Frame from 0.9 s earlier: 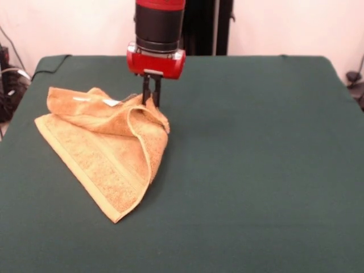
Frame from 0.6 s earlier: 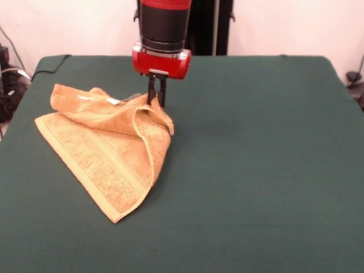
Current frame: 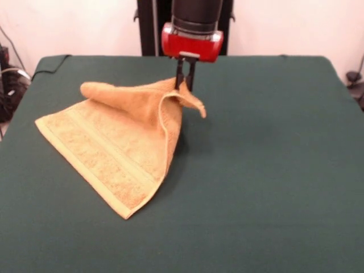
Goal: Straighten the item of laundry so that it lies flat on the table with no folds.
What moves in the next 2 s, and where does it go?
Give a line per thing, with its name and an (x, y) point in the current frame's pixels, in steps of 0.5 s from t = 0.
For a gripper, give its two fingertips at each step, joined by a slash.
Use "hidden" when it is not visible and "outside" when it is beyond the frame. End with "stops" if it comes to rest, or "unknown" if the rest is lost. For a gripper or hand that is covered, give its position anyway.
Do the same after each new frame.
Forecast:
orange towel: (122, 135) (126, 129) (128, 128) stops
gripper: (185, 89)/(185, 89) (192, 82)/(192, 82) (194, 86)/(194, 86) (197, 91)/(197, 91) (200, 92)/(200, 92)

